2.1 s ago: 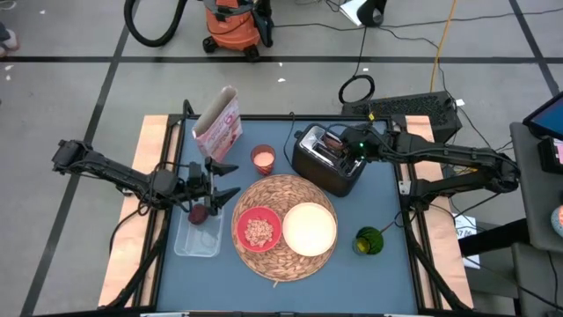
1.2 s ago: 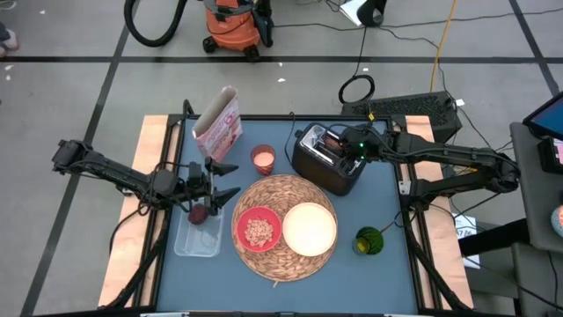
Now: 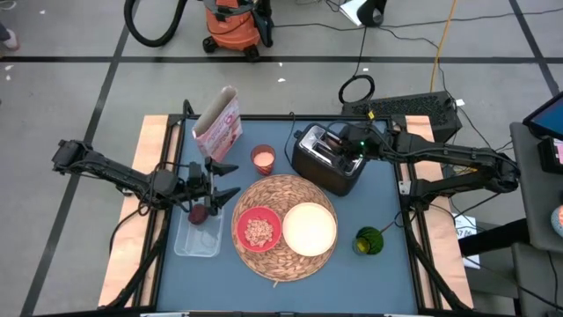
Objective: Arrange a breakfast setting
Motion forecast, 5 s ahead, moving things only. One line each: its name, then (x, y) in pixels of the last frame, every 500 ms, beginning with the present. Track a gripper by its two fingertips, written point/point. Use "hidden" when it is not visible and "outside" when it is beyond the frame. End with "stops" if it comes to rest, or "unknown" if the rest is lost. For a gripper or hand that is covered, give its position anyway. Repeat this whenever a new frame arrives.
brown toasted bagel slice: (333, 146) (333, 146) (335, 145) (336, 144) (338, 140) (334, 146) (322, 180) (312, 216) (312, 227) (312, 231) (312, 232)
robot's right gripper: (331, 146)/(335, 141) (333, 146)/(335, 143) (334, 145)/(335, 144) (332, 142)/(333, 141) (341, 135)/(342, 133) (340, 136)/(341, 135) (323, 171)/(323, 170) (311, 206)/(311, 205) (308, 219)/(308, 218) stops

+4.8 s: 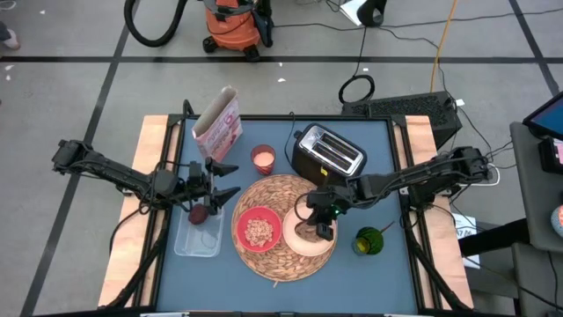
robot's left gripper: (239, 168)/(240, 188) (239, 168)/(240, 188) (239, 168)/(240, 188) (239, 168)/(240, 188) (243, 171)/(247, 190) (208, 200)/(221, 209) (192, 206)/(210, 214) (192, 207)/(211, 219) stops
robot's right gripper: (306, 223)/(306, 221) (306, 223)/(306, 221) (306, 224)/(306, 220) (304, 220)/(305, 212) (302, 223)/(302, 209) stops

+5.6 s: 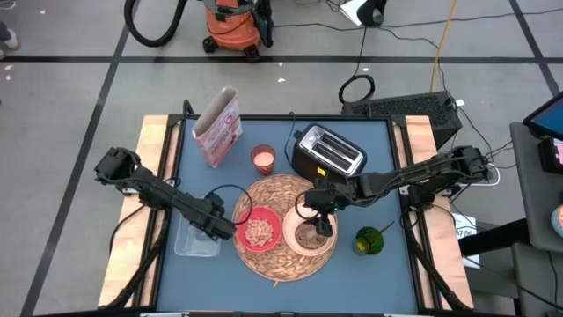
dark red plum: hidden hidden hidden hidden (231, 220) (241, 222) (250, 220) (267, 231) (280, 229) (289, 227) (293, 222)
robot's left gripper: (192, 209)/(207, 224) (192, 210)/(206, 224) (194, 212)/(205, 222) (196, 214)/(207, 223) (230, 218)/(235, 229) (242, 220)/(244, 231) (251, 218)/(253, 229) (268, 229)/(270, 240) (283, 228)/(284, 238) (289, 227)/(290, 236) (294, 221)/(294, 229)
robot's right gripper: (302, 222)/(302, 207) (302, 222)/(302, 207) (302, 221)/(302, 207) (300, 221)/(300, 207) (300, 222)/(299, 206) (289, 224)/(284, 200) (286, 228)/(275, 201) (294, 230)/(278, 206) (296, 232)/(280, 209) (296, 232)/(281, 210) (300, 235)/(283, 214)

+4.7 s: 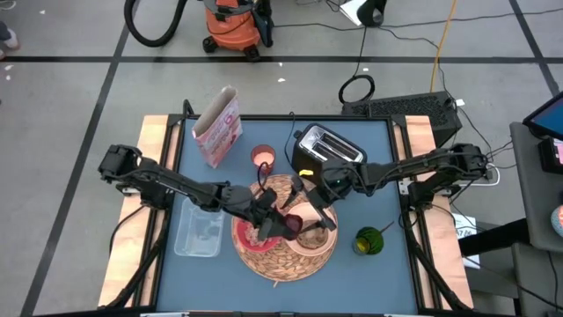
dark red plum: (292, 225) (293, 222) (294, 221) (294, 221) (294, 222) (294, 222) (295, 223) (295, 224) (294, 199) (293, 191) (292, 188)
robot's left gripper: (292, 226)/(293, 234) (293, 221)/(294, 228) (293, 221)/(294, 228) (293, 221)/(294, 228) (293, 221)/(294, 228) (293, 219)/(294, 229) (289, 223)/(289, 235) (274, 220)/(275, 235) (252, 198)/(257, 216) (254, 192)/(259, 212) (254, 192)/(260, 212)
robot's right gripper: (297, 233)/(281, 210) (302, 237)/(284, 216) (301, 236)/(284, 215) (298, 233)/(285, 217) (296, 231)/(286, 216) (296, 231)/(285, 216) (296, 231)/(286, 216) (298, 230)/(287, 216) (295, 208)/(289, 192) (296, 177)/(296, 161) (291, 179)/(291, 164)

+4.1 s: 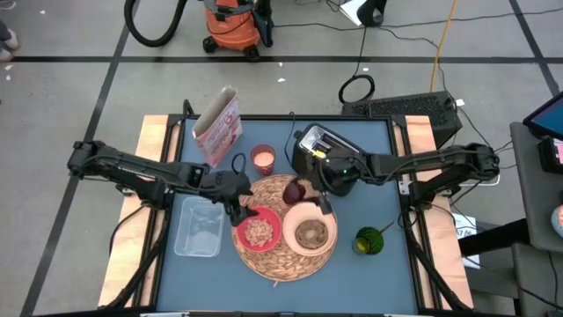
robot's right gripper: (294, 200)/(290, 184) (295, 174)/(295, 158) (290, 182)/(291, 167) (288, 195)/(287, 180) (286, 199)/(285, 185) (286, 199)/(284, 185) (284, 199)/(282, 185) stops

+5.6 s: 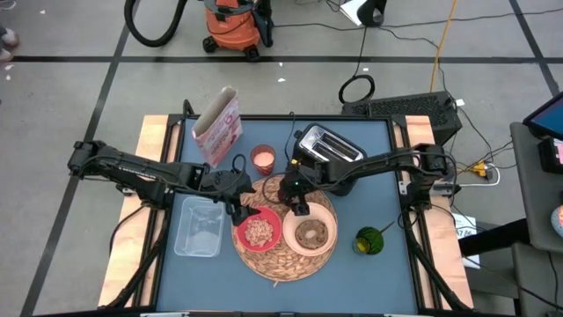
robot's right gripper: (284, 203)/(282, 181) (284, 198)/(282, 175) (292, 195)/(290, 170) (315, 204)/(315, 179) (343, 211)/(346, 192) (367, 216)/(376, 202) (375, 219)/(388, 206) (381, 231)/(394, 217) (383, 238)/(395, 225) (381, 237)/(393, 224) (376, 237)/(387, 225)

